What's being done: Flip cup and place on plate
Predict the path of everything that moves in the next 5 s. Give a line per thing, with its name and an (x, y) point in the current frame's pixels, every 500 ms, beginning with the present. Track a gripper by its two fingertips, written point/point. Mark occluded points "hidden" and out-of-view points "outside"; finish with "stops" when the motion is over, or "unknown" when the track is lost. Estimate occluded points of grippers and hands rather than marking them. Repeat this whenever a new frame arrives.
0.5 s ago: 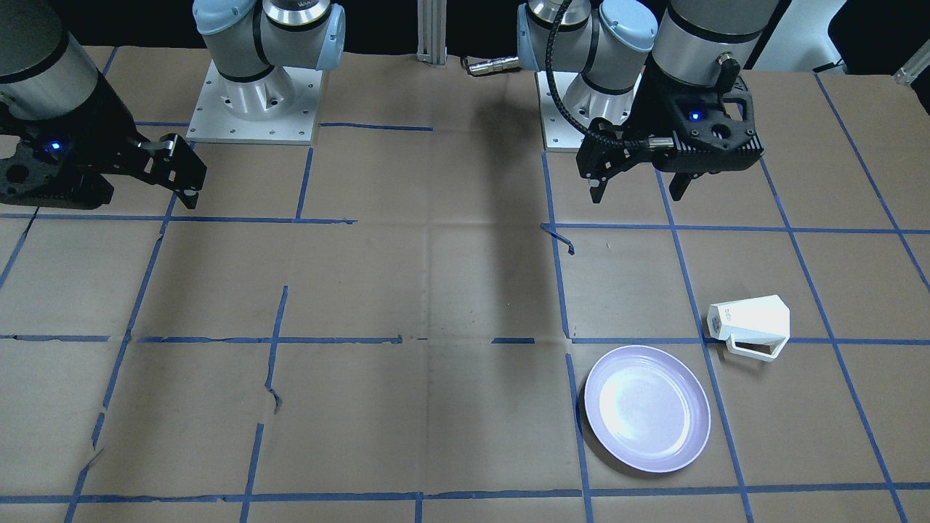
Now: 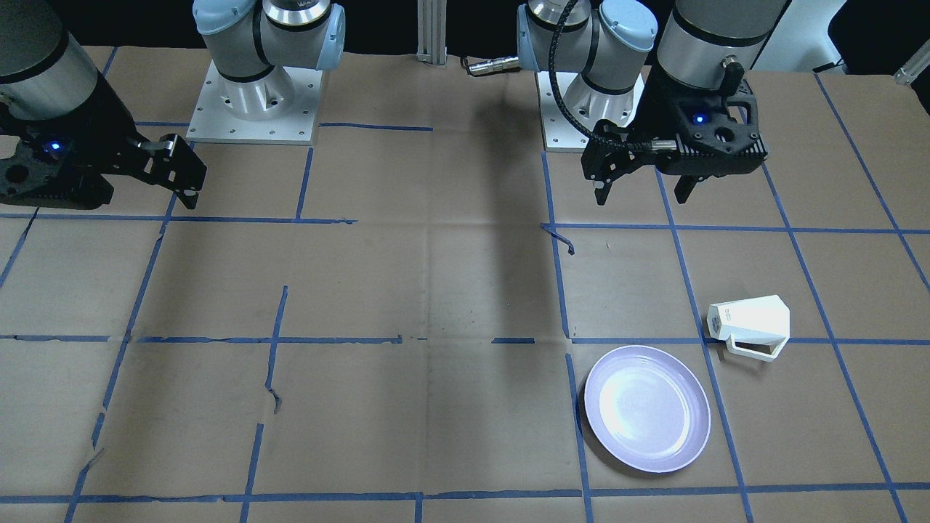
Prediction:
white faceted cup with handle: (750, 325) (750, 325) (750, 325) (750, 325) (750, 325) (750, 325) (749, 325) (749, 325) (743, 334) (736, 347) (722, 360)
robot's left gripper: (680, 201)/(607, 203) (762, 201)/(690, 205) (862, 194)/(795, 196) (918, 215)/(861, 207) (915, 262)/(874, 247) (850, 304)/(826, 288) (794, 313)/(780, 296) (763, 313)/(754, 301) (762, 311)/(762, 310) (757, 316)/(755, 315) (708, 340)/(705, 339)

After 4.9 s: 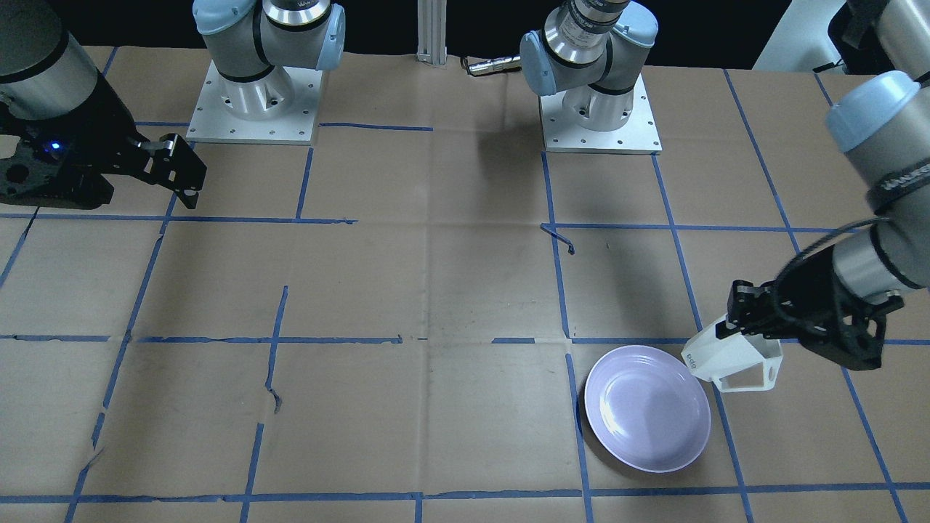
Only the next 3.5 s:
white faceted cup with handle: (731, 356) (698, 370) (665, 383) (650, 392) (650, 392) (650, 387) stops
robot's left gripper: (722, 333)/(720, 332) (667, 358)/(665, 357) (640, 362)/(637, 360) (636, 366)/(634, 365) (659, 378)/(622, 359) (676, 341)/(612, 319) (653, 256)/(582, 246) (646, 200)/(574, 195)

